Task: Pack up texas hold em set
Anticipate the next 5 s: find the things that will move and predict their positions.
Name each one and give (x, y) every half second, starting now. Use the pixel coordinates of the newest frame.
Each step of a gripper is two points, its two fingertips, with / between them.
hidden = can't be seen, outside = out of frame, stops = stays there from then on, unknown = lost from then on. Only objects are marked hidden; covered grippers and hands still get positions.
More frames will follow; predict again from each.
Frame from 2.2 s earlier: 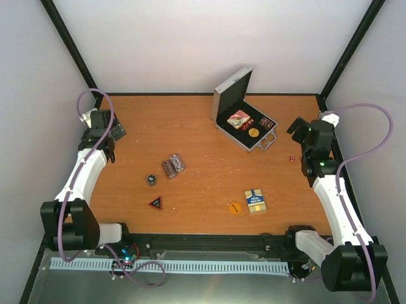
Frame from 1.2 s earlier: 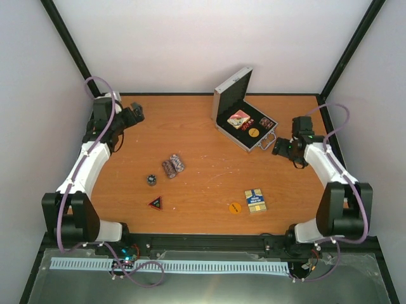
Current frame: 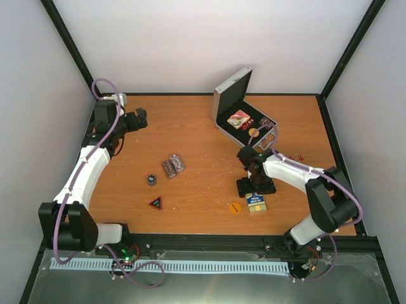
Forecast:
blue and yellow card deck: (255, 201) (255, 201) (255, 183) (255, 152) (255, 131) stops
robot's left gripper: (124, 117)/(146, 112) (124, 119)/(146, 114) (124, 120)/(146, 115) (120, 121)/(143, 116) (117, 122)/(140, 115) (116, 122)/(138, 115) (116, 122)/(139, 115) (116, 122)/(139, 115) (116, 122)/(139, 115) (113, 126)/(136, 118) (115, 127)/(138, 120)
robot's right gripper: (243, 196)/(264, 193) (245, 197)/(263, 195) (247, 190)/(263, 189) (254, 137)/(267, 143) (253, 119)/(263, 128) (253, 121)/(263, 131) (252, 123)/(263, 132) (252, 120)/(266, 131) (255, 119)/(263, 124) (279, 141)/(290, 146) (288, 155)/(297, 159)

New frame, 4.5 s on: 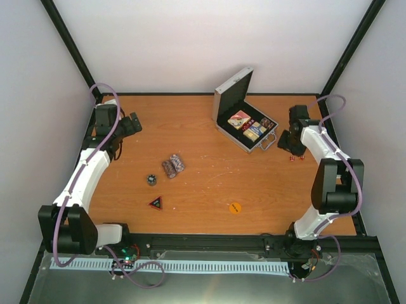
robot's right gripper: (283, 147)/(293, 151) (288, 156)/(297, 158) (289, 156)/(296, 158) (290, 158)/(295, 158) (291, 158)/(295, 159) (272, 140)/(275, 140) (242, 128)/(244, 127) (240, 129)/(242, 128) (241, 128)/(243, 127) (240, 129)/(245, 127) (240, 129)/(247, 126)

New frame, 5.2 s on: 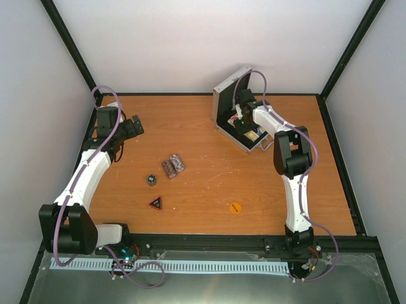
robot's right gripper: (240, 131)/(247, 128) (243, 131)/(251, 128) (243, 131)/(252, 128) (243, 130)/(252, 127) (238, 130)/(249, 128) (273, 132)/(286, 135) (296, 154)/(307, 160) (297, 154)/(306, 157) (299, 156)/(304, 158) (300, 157)/(303, 158) (258, 139)/(260, 139)

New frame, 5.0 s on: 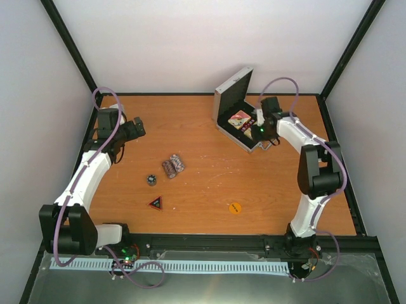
robot's right gripper: (256, 137)/(258, 137) (237, 130)/(239, 129) (240, 131)/(242, 130) (240, 131)/(242, 130) (240, 131)/(242, 130) (240, 131)/(242, 129) (239, 132)/(244, 129) (240, 132)/(246, 128) (240, 132)/(246, 128) (239, 130)/(247, 126) (246, 130)/(256, 125)

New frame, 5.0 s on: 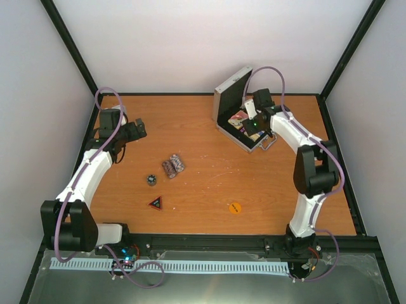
robot's left gripper: (121, 131)/(143, 124) (118, 138)/(140, 131) (114, 144)/(137, 136) (118, 142)/(141, 135) (122, 150)/(144, 143) (126, 151)/(146, 146) (127, 151)/(146, 145) stops
robot's right gripper: (246, 129)/(256, 125) (257, 140)/(275, 136) (247, 155)/(268, 153) (225, 186)/(241, 180) (228, 213)/(243, 206) (227, 211)/(241, 206) (228, 211)/(242, 207) (230, 209)/(243, 206) (232, 207)/(243, 204) (235, 176)/(247, 174) (243, 138)/(255, 137)

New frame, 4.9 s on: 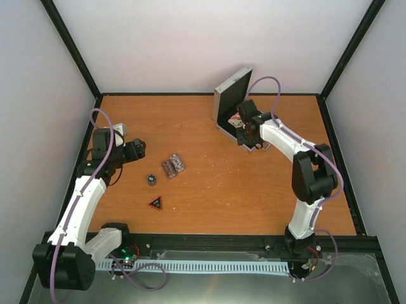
robot's left gripper: (128, 149)/(145, 144) (129, 147)/(146, 142) (130, 144)/(147, 138) (127, 147)/(148, 140) (128, 157)/(149, 149) (118, 163)/(138, 152) (117, 165)/(137, 153) stops
robot's right gripper: (242, 140)/(253, 139) (245, 134)/(257, 133) (249, 129)/(261, 128) (243, 127)/(258, 125) (182, 180)/(195, 168) (161, 210)/(171, 193) (156, 213)/(163, 195) (152, 211)/(159, 195) (162, 207)/(169, 194) (216, 177)/(227, 170) (255, 134)/(268, 133)

